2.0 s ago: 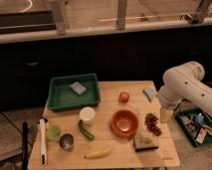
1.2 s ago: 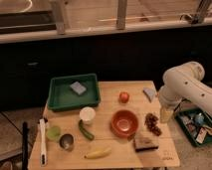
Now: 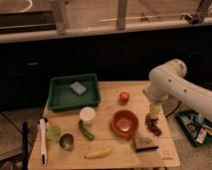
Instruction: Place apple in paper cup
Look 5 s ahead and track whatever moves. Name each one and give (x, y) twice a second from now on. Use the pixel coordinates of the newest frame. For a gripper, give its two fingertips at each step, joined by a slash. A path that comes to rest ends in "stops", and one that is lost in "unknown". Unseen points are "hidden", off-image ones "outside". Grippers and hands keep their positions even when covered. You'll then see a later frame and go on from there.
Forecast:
robot's right gripper: (153, 118)/(147, 95) (147, 115)/(141, 94) (138, 112)/(131, 91) (135, 109)/(128, 89) (134, 107)/(127, 87) (133, 105)/(126, 86) (133, 103)/(126, 85) (134, 103)/(126, 85) (134, 103)/(125, 86) (134, 103)/(124, 86) (134, 103)/(124, 87)

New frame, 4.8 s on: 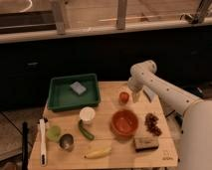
robot's right gripper: (134, 103)/(124, 87) (134, 103)/(123, 87) (133, 103)/(122, 88) (132, 103)/(121, 89) (132, 103)/(121, 89) (131, 103)/(120, 89) (130, 103)/(120, 90) (130, 103)/(120, 91) (129, 103)/(120, 92) (126, 100)/(122, 94) (125, 96)/(123, 94)

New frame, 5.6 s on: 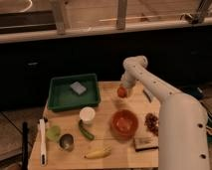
red apple: (122, 92) (121, 91) (119, 91) (114, 91) (110, 92) (105, 93) (100, 97) (96, 100) (92, 103) (89, 106) (88, 106)
robot's right gripper: (124, 94)/(122, 93) (122, 94)/(121, 92) (120, 93)/(119, 91) (117, 92)/(115, 91) (111, 93)/(109, 91) (106, 95)/(104, 94) (101, 98)/(99, 97) (97, 101)/(95, 101) (93, 105)/(91, 104) (89, 107)/(87, 106) (90, 107)/(85, 106)

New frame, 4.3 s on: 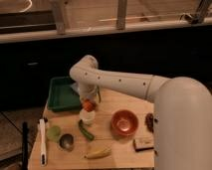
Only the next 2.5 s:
robot's right gripper: (90, 106)/(88, 105) (89, 107)/(86, 106) (90, 107)/(84, 106) stops

